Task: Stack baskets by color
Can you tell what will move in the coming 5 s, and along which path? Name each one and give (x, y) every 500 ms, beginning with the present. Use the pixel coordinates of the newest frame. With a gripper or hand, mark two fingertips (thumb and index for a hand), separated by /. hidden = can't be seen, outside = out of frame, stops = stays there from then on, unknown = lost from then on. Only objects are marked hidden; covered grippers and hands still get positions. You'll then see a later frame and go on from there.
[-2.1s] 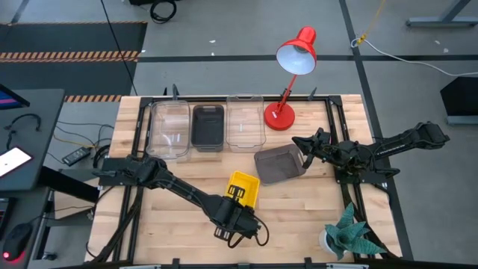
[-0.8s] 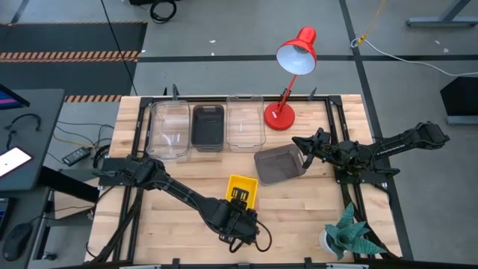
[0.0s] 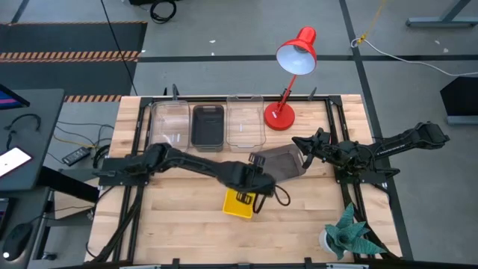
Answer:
translucent gray basket: (280, 164) (280, 164) (280, 164) (276, 155) (263, 154) (251, 153) (234, 135) (216, 117) (207, 119) (207, 127) (207, 129)
left gripper: (259, 172)/(255, 184) (260, 167)/(252, 176) (259, 166)/(255, 170) (259, 166)/(256, 169) (252, 167)/(249, 170) (244, 168)/(242, 172) (232, 153)/(230, 157) (216, 136)/(215, 140) (207, 137)/(207, 141) (208, 137)/(208, 145) (218, 134)/(219, 146)

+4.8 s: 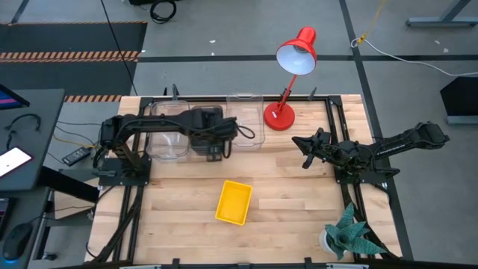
clear rectangular basket: (246, 123) (246, 123) (246, 123) (246, 123) (245, 121) (244, 115) (238, 97) (212, 103) (185, 109) (159, 114) (167, 126)
left gripper: (211, 133)/(211, 145) (229, 134)/(230, 147) (242, 137)/(244, 150) (244, 140)/(245, 148) (243, 141)/(243, 145) (241, 137)/(241, 140) (236, 122)/(236, 126) (211, 128)/(211, 131) (186, 133)/(186, 137) (161, 139)/(161, 143) (165, 149)/(165, 153)

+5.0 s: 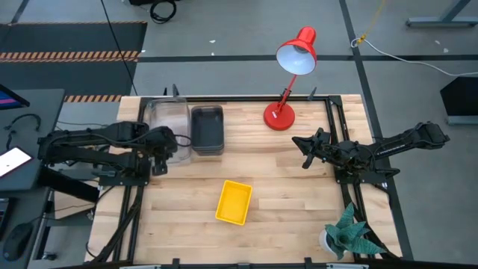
yellow basket: (234, 203) (234, 203) (234, 203) (234, 203) (234, 203) (234, 203) (236, 184) (237, 158) (237, 148) (237, 148) (238, 140)
left gripper: (165, 149)/(165, 153) (166, 150)/(166, 156) (183, 164)/(182, 173) (200, 177)/(198, 190) (220, 185)/(217, 198) (232, 182)/(231, 196) (235, 166)/(237, 179) (233, 142)/(236, 154) (238, 145)/(239, 156) (239, 160)/(238, 172) (237, 156)/(237, 168)

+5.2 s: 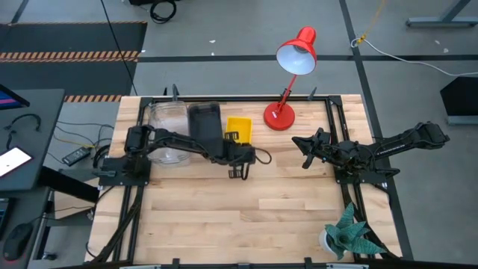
left gripper: (237, 150)/(238, 162) (236, 152)/(237, 165) (229, 157)/(229, 167) (214, 163)/(213, 171) (198, 171)/(197, 177) (183, 178)/(182, 181) (175, 179)/(172, 183) stops
right gripper: (292, 137)/(292, 140) (292, 137)/(292, 140) (293, 142)/(293, 144) (297, 149)/(297, 152) (300, 149)/(300, 151) (302, 146)/(302, 148) stops
human hand: outside outside outside outside outside outside outside outside (1, 261)/(10, 241) (1, 245)/(10, 229) (1, 246)/(11, 230)

